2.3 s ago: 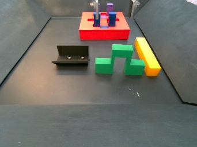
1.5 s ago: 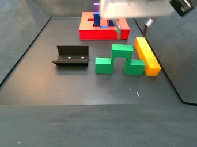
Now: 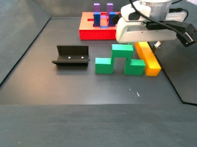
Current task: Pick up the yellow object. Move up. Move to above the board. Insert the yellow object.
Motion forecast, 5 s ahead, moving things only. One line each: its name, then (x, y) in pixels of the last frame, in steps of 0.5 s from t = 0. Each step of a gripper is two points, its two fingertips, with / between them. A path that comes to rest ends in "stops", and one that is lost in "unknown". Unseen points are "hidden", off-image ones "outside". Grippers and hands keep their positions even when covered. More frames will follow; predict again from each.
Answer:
yellow bar: (147, 56) (147, 56) (147, 56) (144, 56) (143, 56) (143, 55) (145, 47) (159, 14) hidden hidden hidden
gripper: (130, 56)/(151, 55) (131, 57)/(152, 55) (131, 57)/(152, 55) (136, 55)/(146, 55) (137, 54)/(146, 54) (137, 54)/(146, 54) (138, 47)/(148, 46) (148, 16)/(160, 16) outside outside outside

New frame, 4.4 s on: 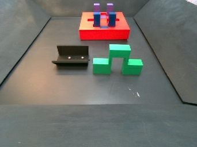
yellow bar: hidden hidden hidden hidden hidden (111, 1) (110, 2) (109, 3) (106, 3) (106, 4) (106, 5)
gripper: outside outside outside outside outside outside outside (103, 2)/(110, 2) outside outside/(109, 0) (101, 3)/(109, 3)

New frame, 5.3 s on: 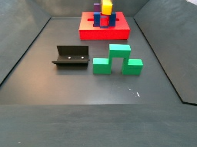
gripper: (101, 3)/(109, 4) (98, 4)/(106, 4) (99, 4)/(106, 5) (99, 4)/(107, 5) (99, 5)/(107, 5) (100, 6)/(108, 6) (100, 6)/(108, 6) (101, 6)/(109, 6) (100, 5)/(108, 5) (100, 5)/(108, 5) (101, 8)/(108, 8)

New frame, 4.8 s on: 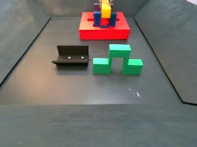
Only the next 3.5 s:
yellow bar: (106, 8) (104, 10) (103, 13) (104, 14) (105, 16) (104, 17) stops
gripper: (100, 6)/(108, 7) (99, 9)/(107, 10) (99, 12)/(106, 12) (100, 14)/(107, 14) (100, 15)/(107, 15) (100, 17)/(107, 17) (100, 17)/(107, 17) (99, 19)/(107, 18)

